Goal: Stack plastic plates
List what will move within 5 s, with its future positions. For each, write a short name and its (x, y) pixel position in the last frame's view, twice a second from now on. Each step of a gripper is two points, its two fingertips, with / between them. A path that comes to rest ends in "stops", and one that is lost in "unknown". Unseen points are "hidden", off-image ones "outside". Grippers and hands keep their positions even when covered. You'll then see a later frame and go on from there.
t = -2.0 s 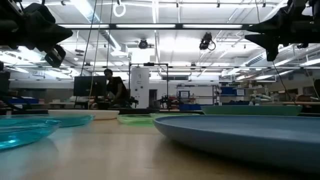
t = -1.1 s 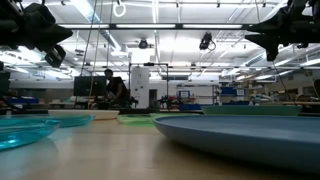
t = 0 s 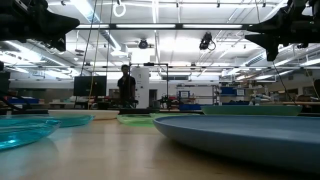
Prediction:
dark green deep plate: (251, 111) (251, 111) (251, 111) (251, 111) (251, 111) (251, 111) (251, 111) (251, 111) (252, 101) (252, 91) (253, 82)
robot's left gripper: (79, 22)/(78, 21) (79, 20)/(78, 19) (83, 38)/(81, 35) (91, 41)/(85, 34) (123, 54)/(122, 50) (176, 71)/(175, 70) (210, 92)/(209, 93) (222, 104)/(220, 107) (216, 112)/(216, 113) (215, 90)/(215, 91) (218, 74)/(217, 74)
robot's right gripper: (246, 30)/(244, 37) (246, 24)/(244, 32) (256, 1)/(249, 10) (230, 57)/(230, 63) (236, 68)/(238, 72) (239, 60)/(241, 63) (246, 55)/(248, 60) (254, 45)/(254, 51) (253, 45)/(253, 50) (253, 39)/(253, 45) (249, 31)/(249, 36)

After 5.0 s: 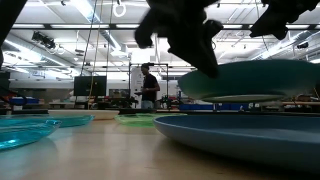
dark green deep plate: (253, 82) (260, 82) (259, 95) (257, 111) (256, 111) (256, 111) (259, 112) (253, 112) stops
large blue plate: (250, 138) (250, 138) (250, 138) (251, 138) (251, 138) (251, 138) (251, 138) (244, 141) stops
robot's left gripper: (218, 74)/(217, 74) (213, 77)/(211, 77) (224, 94)/(222, 95) (211, 103)/(182, 110) (205, 104)/(168, 113) (232, 96)/(198, 113) (228, 101)/(202, 116) (218, 71)/(186, 75) (194, 83)/(158, 83) (185, 63)/(150, 58) (127, 95)/(113, 98)
robot's right gripper: (249, 31)/(249, 36) (239, 7)/(238, 14) (238, 5)/(236, 12) (236, 9)/(235, 15) stops

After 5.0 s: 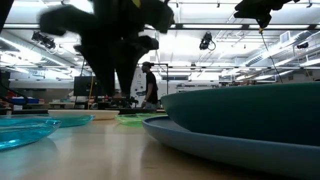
black plate: (131, 111) (131, 111) (131, 111) (131, 111) (131, 111) (131, 111) (133, 105) (146, 87) (195, 59) (247, 41) hidden
robot's left gripper: (127, 95)/(113, 98) (127, 96)/(121, 99) (113, 106)/(113, 109) (118, 103)/(119, 107) (128, 101)/(129, 105) (125, 113)/(125, 116) (124, 113)/(124, 114) (143, 85)/(143, 85) (172, 53)/(171, 53) (221, 35)/(220, 35) (221, 57)/(208, 60)

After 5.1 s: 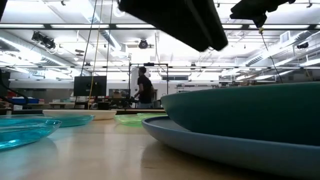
cream plate: (79, 114) (79, 114) (79, 114) (79, 114) (79, 114) (97, 105) (129, 90) (167, 74) (234, 56) hidden hidden
robot's left gripper: (223, 46)/(208, 47) (144, 79)/(133, 81) (112, 88)/(106, 91) (102, 105)/(100, 109) (94, 117)/(94, 121) (92, 118)/(91, 120) (113, 97)/(112, 97) (158, 74)/(158, 74) (214, 48)/(213, 48) (222, 59)/(220, 60) (233, 73)/(228, 75)

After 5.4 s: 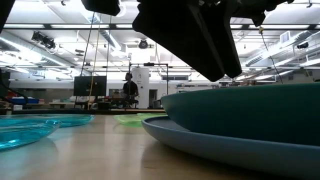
translucent teal plate: (46, 120) (46, 120) (46, 120) (46, 120) (46, 120) (43, 120) (49, 105) (126, 82) (228, 61) hidden hidden
robot's left gripper: (238, 72)/(221, 76) (176, 33)/(161, 25) (102, 74)/(84, 67) (78, 97)/(76, 102) (62, 114)/(63, 122) (52, 122)/(52, 127) (47, 112)/(47, 112) (105, 70)/(105, 70) (198, 30)/(198, 30) (235, 67)/(233, 69) (210, 48)/(205, 44)
robot's right gripper: (230, 10)/(229, 16) (230, 10)/(229, 16) (230, 9)/(229, 14) (228, 2)/(226, 7) (228, 1)/(226, 6) (228, 0)/(226, 6) (228, 1)/(227, 7) (232, 7)/(231, 11) (241, 8)/(239, 14) (244, 14)/(242, 19) (244, 14)/(242, 20)

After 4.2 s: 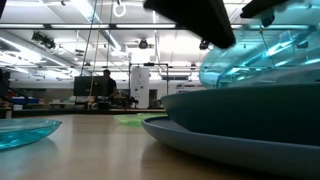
translucent teal plate: (22, 132) (22, 132) (22, 132) (22, 132) (22, 132) (29, 121) (80, 104) (160, 87) (239, 71) (278, 69) hidden
robot's left gripper: (231, 43)/(230, 43) (238, 64)/(232, 69) (149, 59)/(140, 52) (79, 105)/(62, 104) (62, 119)/(48, 117) (53, 133)/(41, 130) (63, 102)/(63, 101) (149, 59)/(149, 58) (200, 60)/(200, 60) (227, 72)/(227, 72) (219, 81)/(229, 68)
robot's right gripper: (242, 11)/(240, 17) (244, 15)/(242, 20) (242, 8)/(239, 14) outside/(237, 5) (237, 1)/(235, 7) (236, 3)/(234, 9) (236, 4)/(234, 9) (236, 4)/(234, 10) (240, 3)/(237, 8) stops

